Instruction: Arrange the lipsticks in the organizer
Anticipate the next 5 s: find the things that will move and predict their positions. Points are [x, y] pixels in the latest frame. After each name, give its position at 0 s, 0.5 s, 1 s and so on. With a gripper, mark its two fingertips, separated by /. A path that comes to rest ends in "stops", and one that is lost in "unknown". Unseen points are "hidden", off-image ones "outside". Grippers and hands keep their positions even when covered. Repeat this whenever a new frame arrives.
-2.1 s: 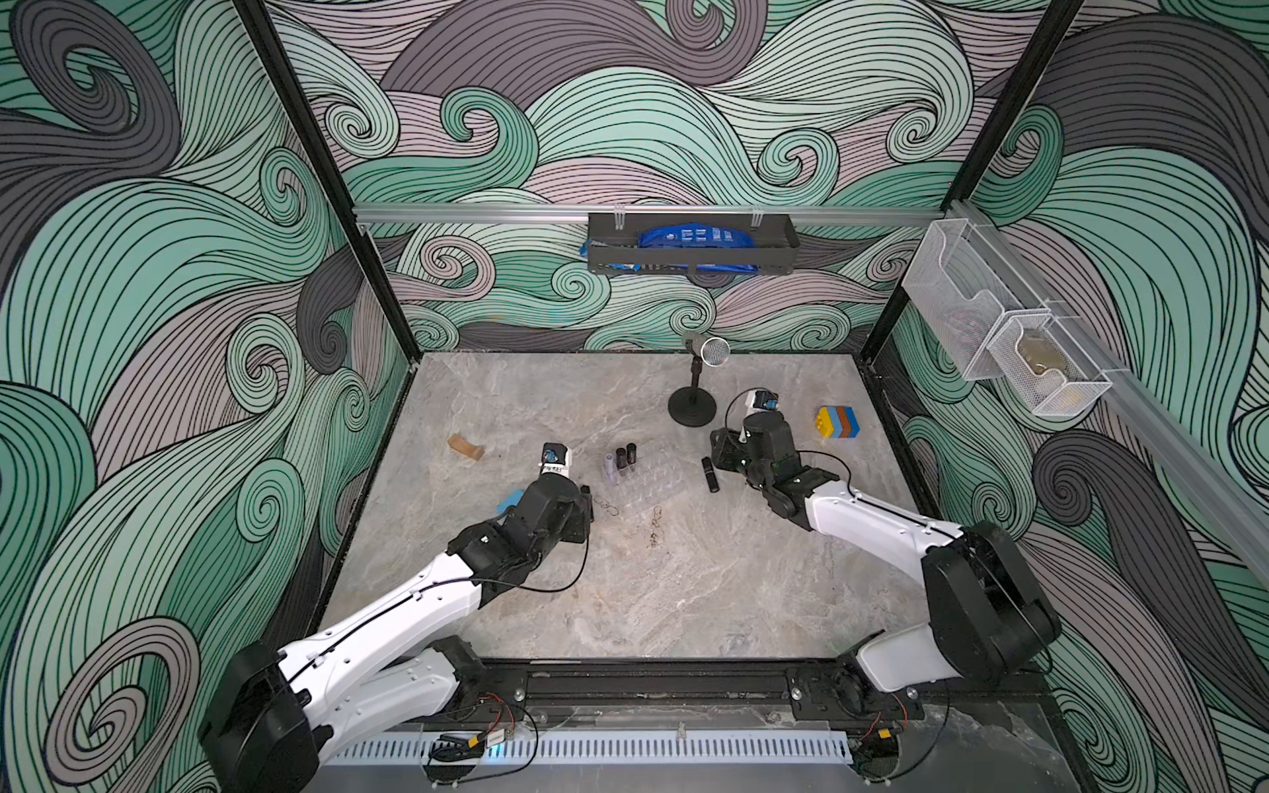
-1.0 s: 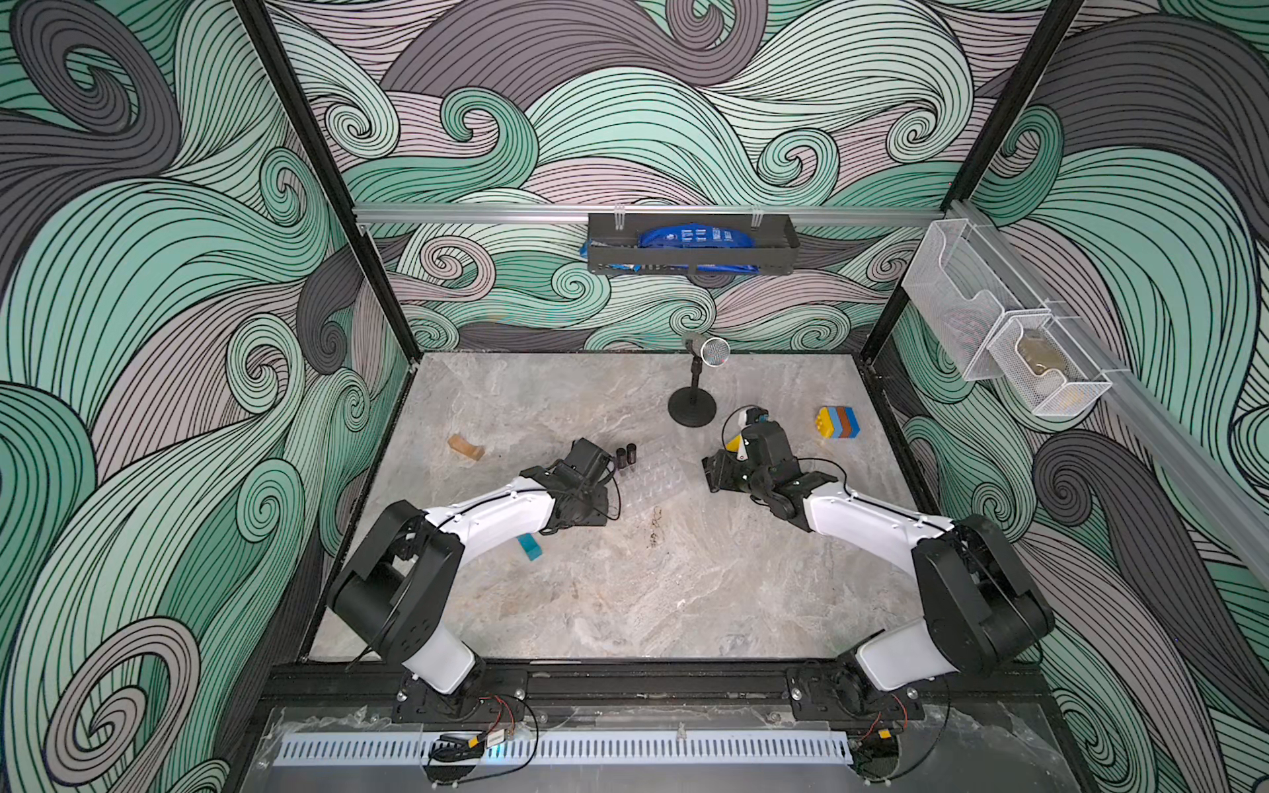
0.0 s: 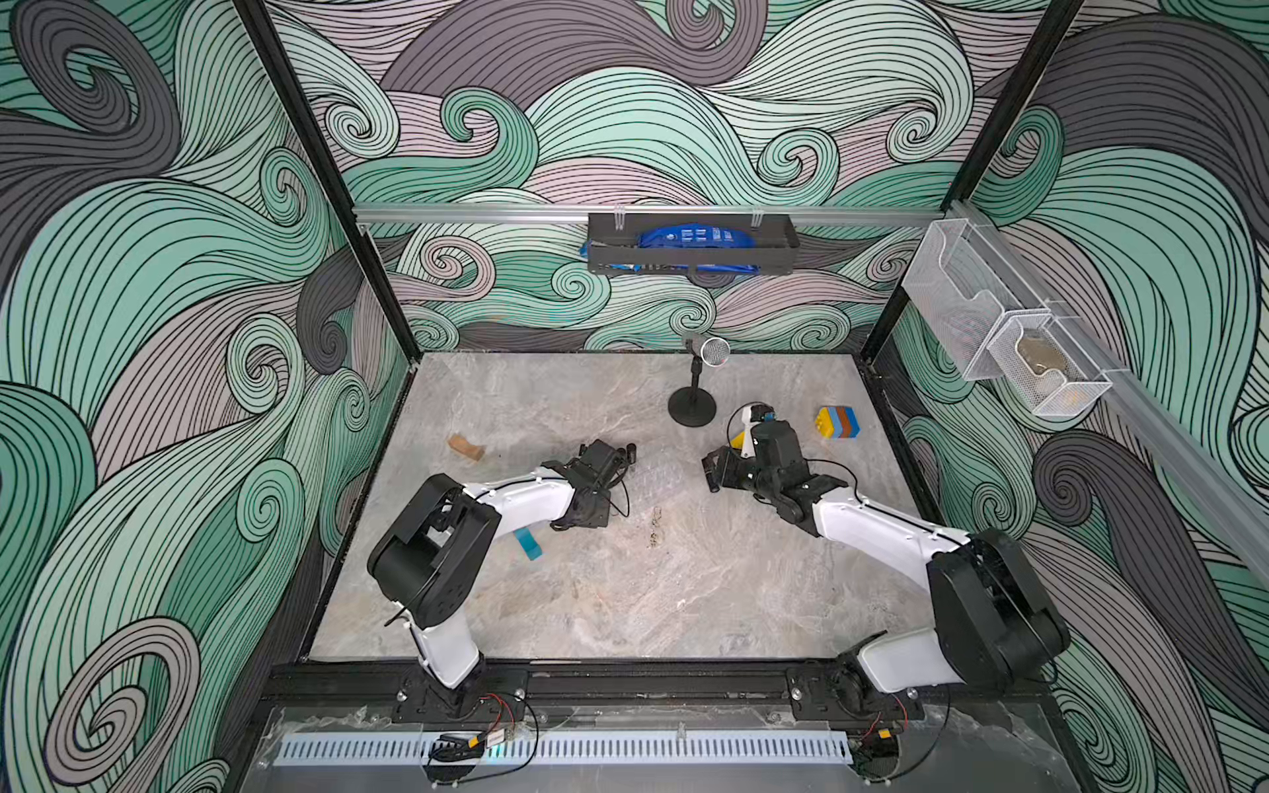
black lipstick: hidden hidden [629, 470] [648, 483] [661, 489] [669, 490] [670, 492] [667, 485] [660, 453] [680, 430] [676, 451]
robot's left gripper: [580, 513]/[589, 514] [574, 495]/[583, 494] [627, 487]/[633, 491] [651, 493]/[656, 499] [655, 497]/[663, 507] [649, 507]/[670, 531] [652, 495]/[671, 516] [660, 497]/[670, 509] [637, 462]/[645, 466] [683, 458]/[684, 457] [681, 472]/[680, 471]
robot's right gripper: [708, 456]/[727, 460] [685, 471]/[702, 471] [667, 482]/[682, 476] [652, 483]/[666, 476] [651, 479]/[656, 477] [669, 469]/[676, 471] [664, 481]/[671, 483] [664, 479]/[671, 481] [702, 463]/[711, 465] [702, 481]/[699, 470] [686, 449]/[686, 446]

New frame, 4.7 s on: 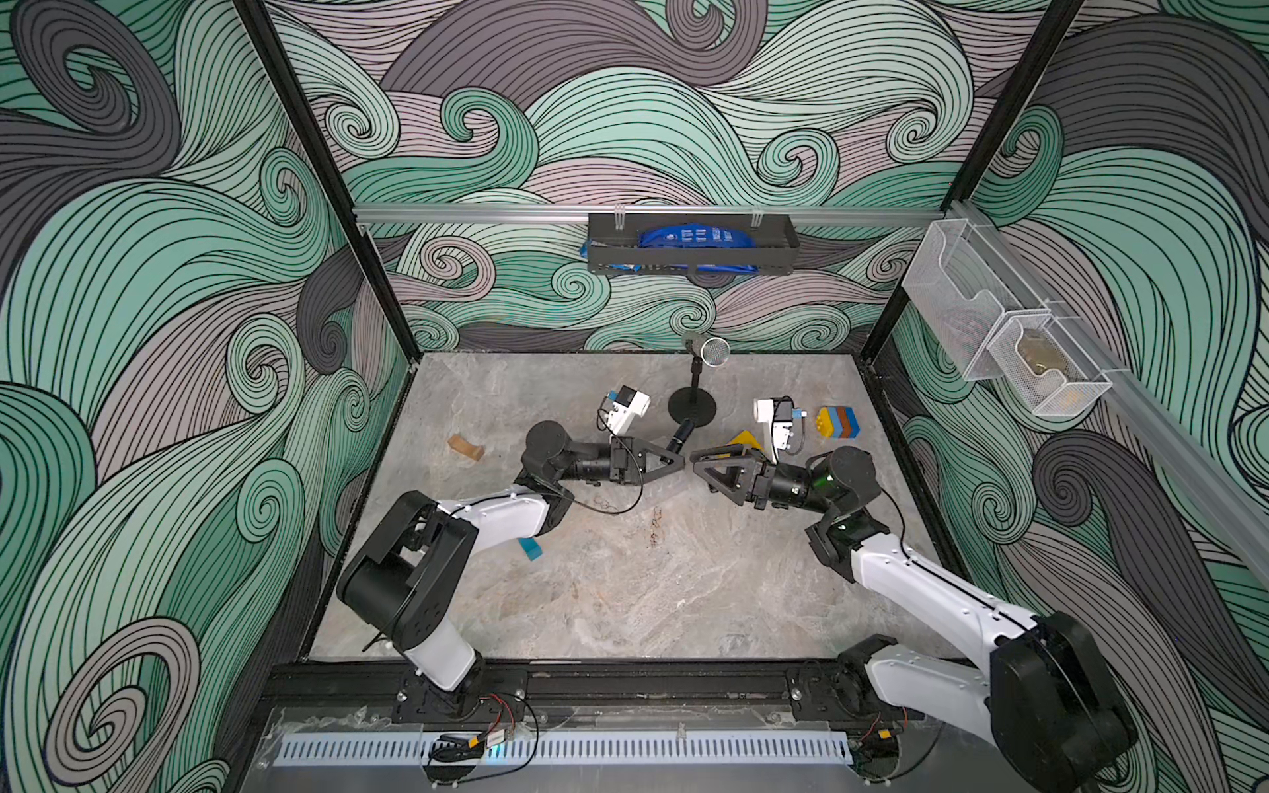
black lipstick: [680, 438] [674, 460] [672, 462] [672, 438] [648, 444] stops
robot's left gripper: [683, 464]/[682, 463] [684, 476]/[683, 475] [681, 479]/[681, 479] [600, 468]/[621, 471] [553, 479]/[581, 479] [554, 479]/[581, 479] [556, 480]/[583, 480] [557, 480]/[583, 480] [556, 479]/[582, 480] [577, 483]/[604, 487] [594, 493]/[621, 499]
robot's right gripper: [694, 465]/[691, 456] [680, 442]/[680, 440] [675, 443]/[674, 443] [678, 422]/[684, 424] [648, 434]/[658, 431] [644, 437]/[654, 434] [642, 435]/[652, 433] [639, 437]/[650, 435] [642, 420]/[659, 417] [716, 433]/[736, 437] [695, 467]/[715, 469]

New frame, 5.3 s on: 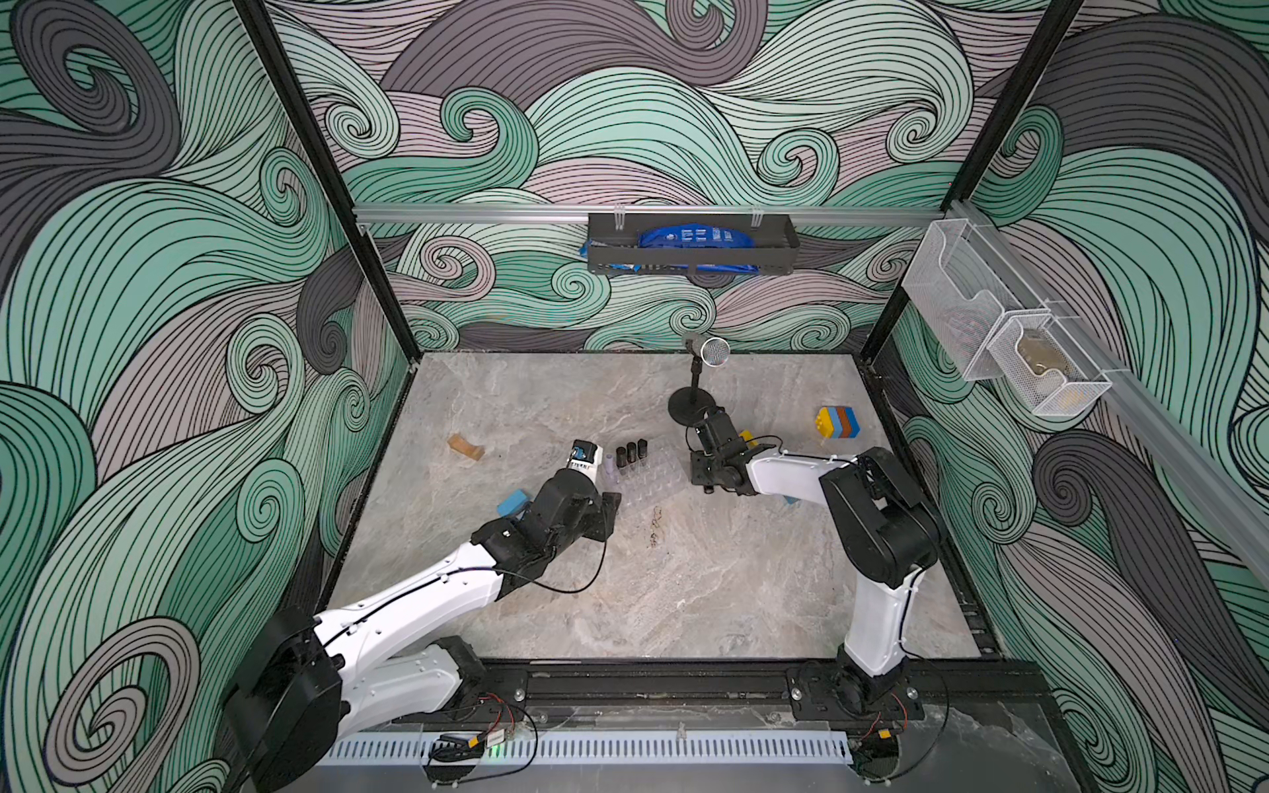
black lipstick: [708, 476] [708, 476] [691, 490] [673, 504] [656, 511] [652, 513] [646, 511] [656, 494] [666, 476] [666, 454] [658, 443]
robot's left gripper: [592, 491]/[619, 497] [585, 486]/[621, 494] [659, 523]/[678, 532] [676, 523]/[682, 527] [659, 528]/[665, 534] [654, 526]/[660, 534] [647, 524]/[654, 532] [639, 523]/[647, 530] [620, 509]/[642, 524] [549, 493]/[584, 498] [549, 494]/[582, 499]
robot's right gripper: [699, 466]/[713, 466] [699, 466]/[709, 466] [665, 499]/[669, 496] [662, 497]/[664, 495] [677, 468]/[684, 465] [642, 494]/[660, 488] [640, 504]/[653, 500] [635, 509]/[647, 505] [639, 497]/[647, 495] [669, 442]/[679, 441] [656, 432]/[666, 430]

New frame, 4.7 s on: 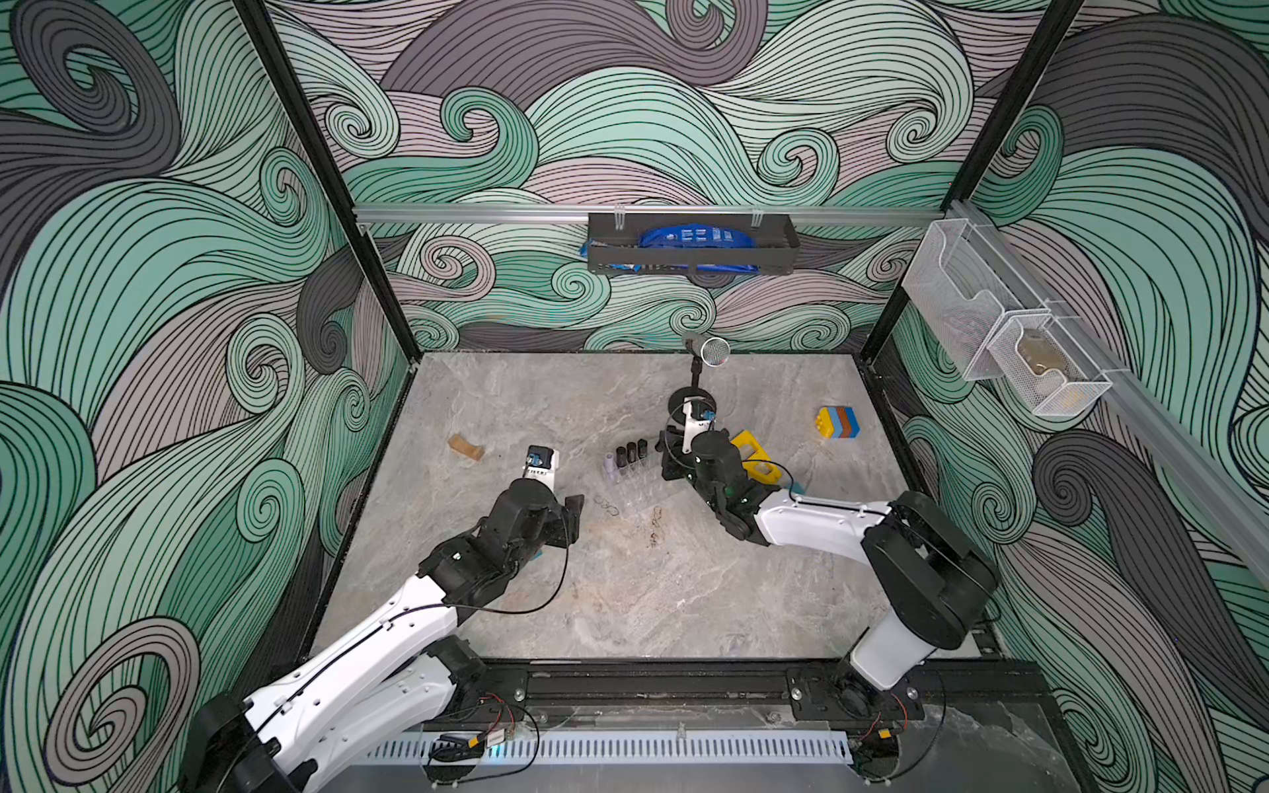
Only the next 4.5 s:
robot's left gripper: [548, 494]/[582, 499] [549, 494]/[582, 499] [552, 493]/[585, 498] [552, 488]/[583, 495] [494, 453]/[534, 454] [470, 466]/[511, 464] [460, 459]/[510, 457] stops
robot's right gripper: [662, 433]/[673, 432] [654, 436]/[665, 434] [652, 437]/[662, 436] [663, 410]/[682, 409] [751, 433]/[798, 433] [797, 456]/[849, 465] [798, 467]/[848, 473] [794, 459]/[843, 463] [774, 447]/[823, 445] [778, 449]/[826, 445]

